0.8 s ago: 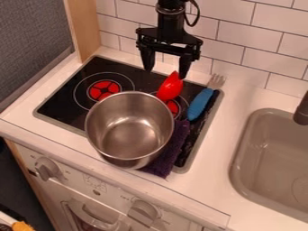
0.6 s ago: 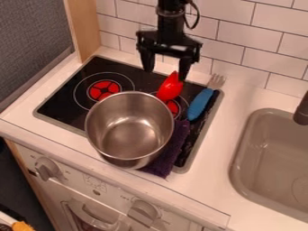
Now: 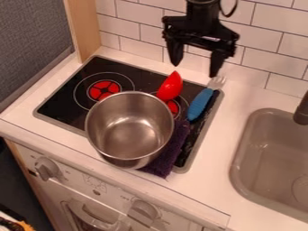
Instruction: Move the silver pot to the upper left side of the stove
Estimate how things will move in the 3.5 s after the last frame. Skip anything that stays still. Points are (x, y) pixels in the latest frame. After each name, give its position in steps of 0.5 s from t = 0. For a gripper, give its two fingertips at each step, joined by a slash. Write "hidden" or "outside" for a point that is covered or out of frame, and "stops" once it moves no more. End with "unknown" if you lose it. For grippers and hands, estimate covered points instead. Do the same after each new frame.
silver pot: (129, 130) (131, 129) (140, 126) (144, 121) (137, 104) (115, 65) (108, 54) (106, 56)
black gripper: (176, 66)/(212, 77) (168, 114)/(206, 132) (164, 142)/(194, 159) (166, 145)/(180, 160) (171, 124)/(176, 128) (143, 80)/(148, 83) (133, 68)/(138, 70) (131, 68)/(135, 70)

